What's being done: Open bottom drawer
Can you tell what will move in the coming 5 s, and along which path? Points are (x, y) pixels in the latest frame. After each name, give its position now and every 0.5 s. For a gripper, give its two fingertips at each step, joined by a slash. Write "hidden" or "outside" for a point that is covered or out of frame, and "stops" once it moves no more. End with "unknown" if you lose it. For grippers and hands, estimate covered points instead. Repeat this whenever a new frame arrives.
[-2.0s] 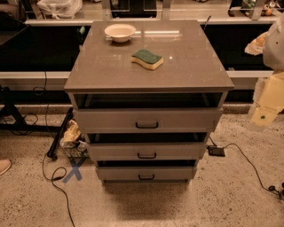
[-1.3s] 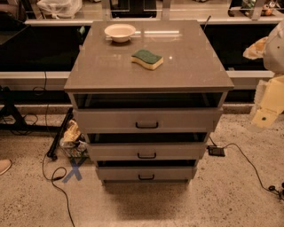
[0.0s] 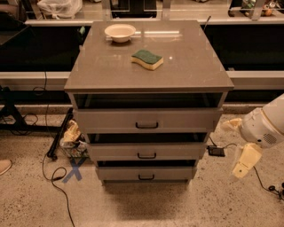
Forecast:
robot gripper with yellow fingers: (221, 127)/(234, 179) (217, 130)/(231, 182) (213, 138)/(228, 189) (209, 150)/(225, 199) (203, 158)/(221, 205) (198, 164)/(215, 209) (192, 169)/(209, 213) (186, 173)/(202, 218) (183, 175)/(199, 219) (183, 175)/(198, 218) (182, 173)/(196, 216)

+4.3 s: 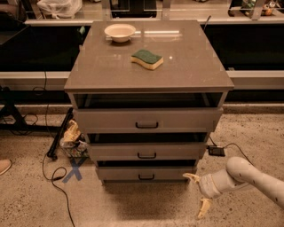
robot gripper with yellow fingers: (183, 175)/(198, 219) (182, 174)/(197, 217) (181, 172)/(195, 214) (180, 172)/(192, 214) (176, 172)/(186, 213) (174, 169)/(182, 209) (174, 168)/(181, 208) (174, 167)/(178, 205) (173, 165)/(176, 202) (172, 163)/(173, 198) (169, 161)/(170, 196)

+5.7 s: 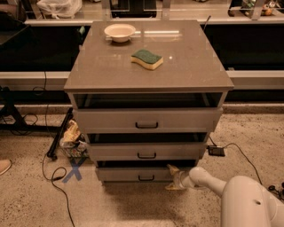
grey drawer with black handle: (146, 171) (146, 172) (146, 172) (146, 173) (146, 173) (146, 174) (146, 174) (146, 174) (146, 174) (146, 175) (146, 178)
robot gripper with yellow fingers: (167, 165)/(165, 188) (167, 167)/(166, 183) (167, 168)/(166, 181) (167, 169)/(166, 181) (167, 170)/(166, 180) (167, 170)/(167, 189) (168, 166)/(170, 202) (168, 165)/(169, 200) (167, 166)/(167, 196) (167, 170)/(167, 193) (169, 177)/(169, 194)

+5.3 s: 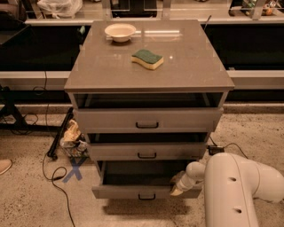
grey drawer with black handle: (146, 180) (146, 181) (146, 182) (146, 182) (146, 182) (146, 181) (146, 181) (146, 183) (146, 185) (146, 186) (146, 188)
robot gripper with yellow fingers: (170, 181)/(170, 194) (171, 182)/(170, 195) (172, 184)/(171, 197) (172, 184)/(171, 197) (172, 181)/(171, 199) (173, 175)/(172, 205) (174, 175)/(173, 210) (176, 182)/(175, 211) (176, 187)/(175, 208) (176, 190)/(175, 206) (178, 194)/(175, 209)

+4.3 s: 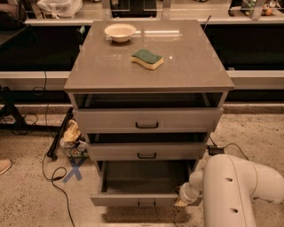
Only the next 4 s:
robot gripper with yellow fingers: (176, 189)/(174, 205) (177, 193)/(175, 208) (178, 194)/(175, 209) (178, 194)/(175, 209) (178, 194)/(175, 210) (178, 192)/(176, 214) (180, 187)/(178, 225) (184, 186)/(183, 225) (195, 181)/(194, 224)

